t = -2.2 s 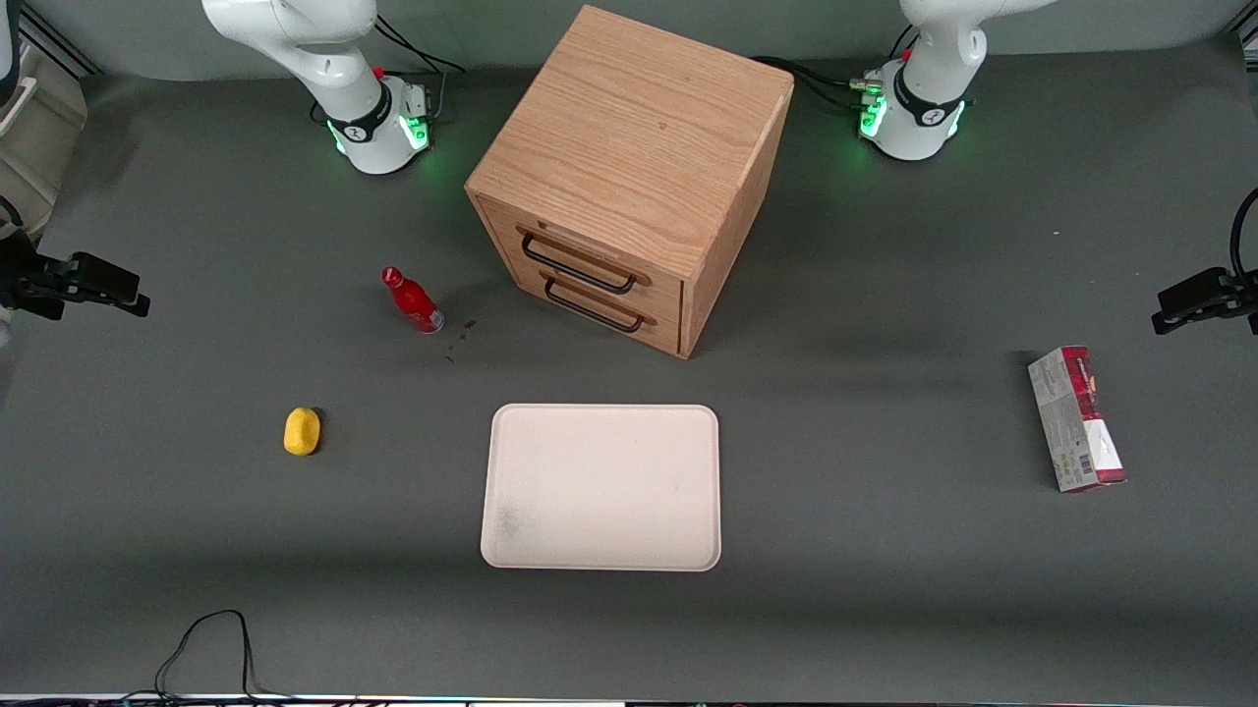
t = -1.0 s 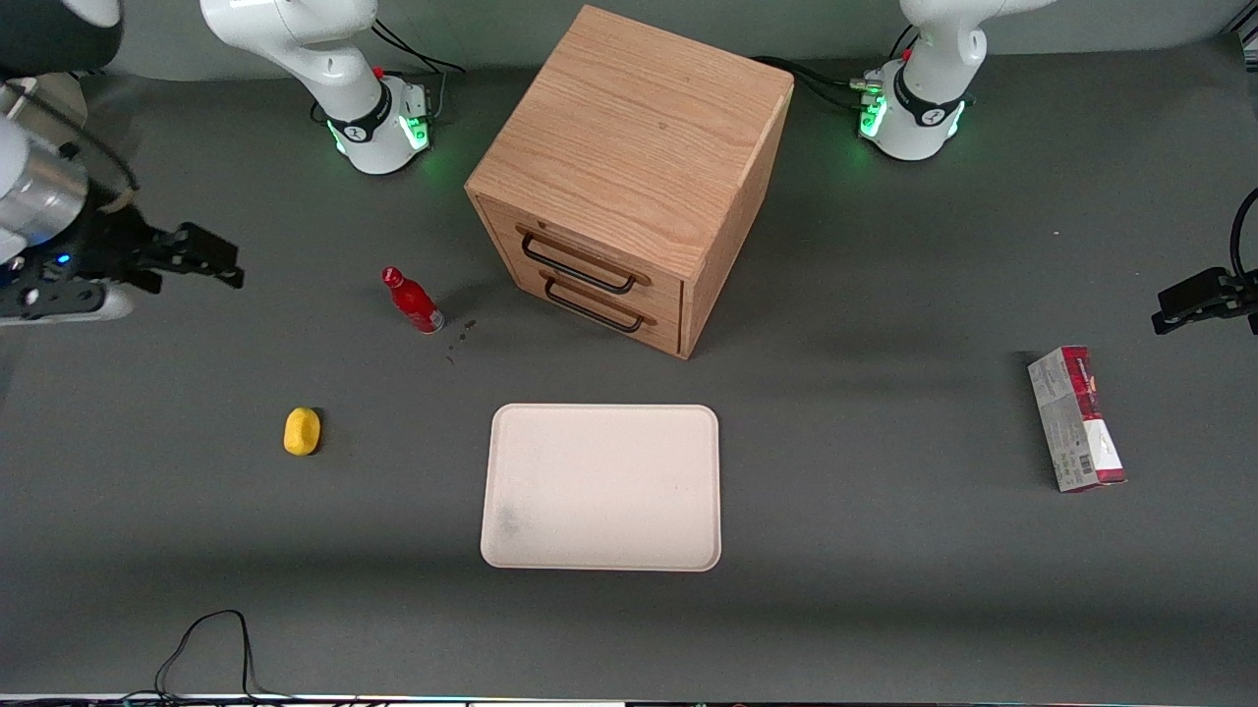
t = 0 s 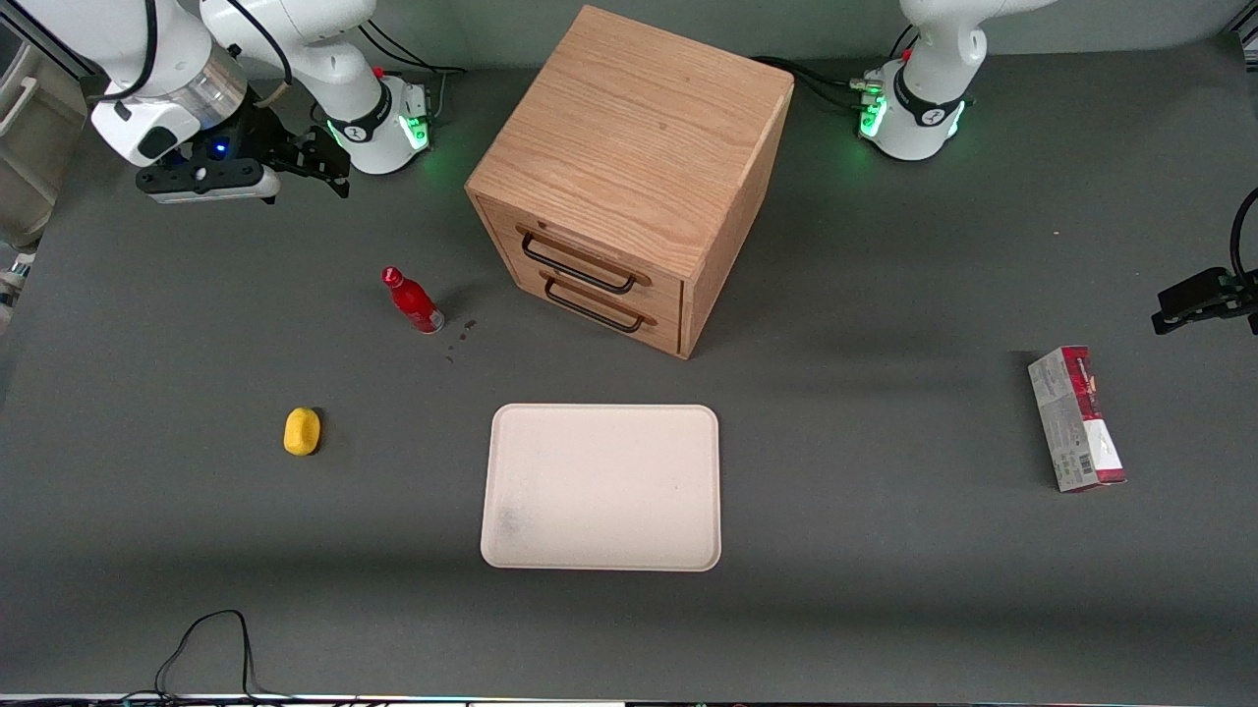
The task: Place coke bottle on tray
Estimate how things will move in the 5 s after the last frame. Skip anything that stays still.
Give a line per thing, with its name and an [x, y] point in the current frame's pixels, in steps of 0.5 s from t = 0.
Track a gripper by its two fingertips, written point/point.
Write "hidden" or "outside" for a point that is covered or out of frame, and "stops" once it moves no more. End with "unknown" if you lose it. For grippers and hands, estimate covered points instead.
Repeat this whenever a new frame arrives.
red coke bottle: [413, 302] [413, 302] [413, 302] [413, 302] [413, 302] [415, 302] [418, 302] [420, 302] [406, 301] [359, 288] [311, 278]
gripper: [276, 199]/[344, 194] [284, 207]/[350, 203] [329, 259]/[388, 256] [355, 282]/[409, 279] [362, 283]/[415, 281] [363, 284]/[416, 283] [367, 287]/[415, 286] [395, 285]/[413, 284] [389, 285]/[407, 285] [321, 269]/[343, 270] [243, 236]/[268, 237]

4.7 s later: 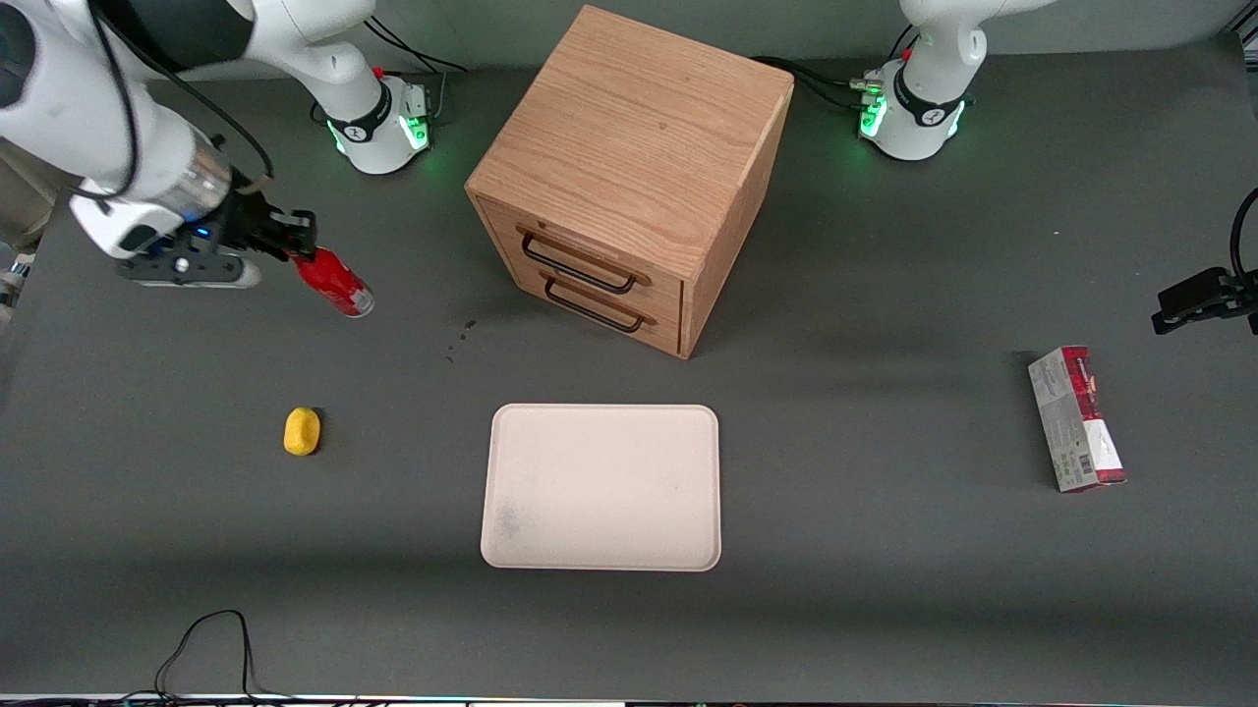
red coke bottle: [334, 281] [300, 281] [380, 375] [439, 419] [484, 457] [501, 482] [504, 494] [507, 505] stops
gripper: [287, 254]/[310, 255] [244, 248]/[270, 249] [323, 355]/[349, 354] [409, 412]/[435, 409] [445, 447]/[469, 444] [461, 489]/[483, 486] [478, 501]/[499, 498] [480, 503]/[504, 499] [434, 480]/[500, 470] [316, 374]/[394, 367] [171, 313]/[249, 313]

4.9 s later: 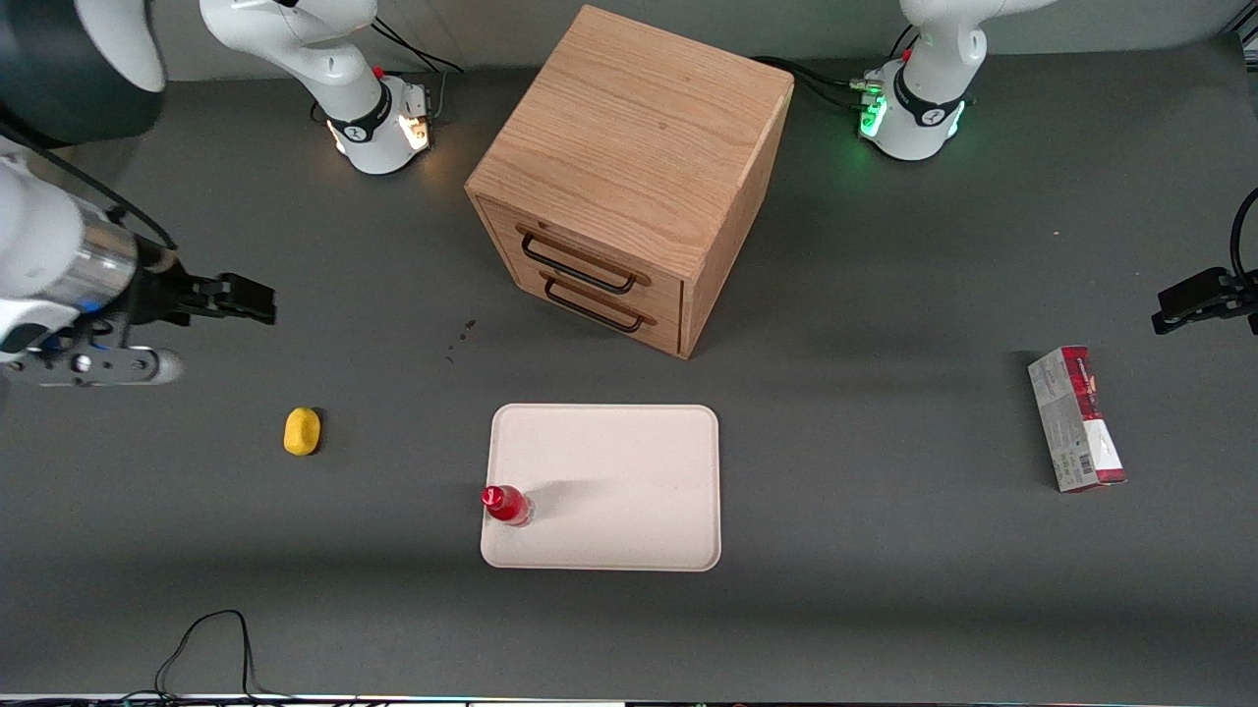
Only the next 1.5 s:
gripper: [191, 318]/[269, 318] [131, 306]/[205, 308] [96, 303]/[168, 306] [91, 302]/[164, 305]

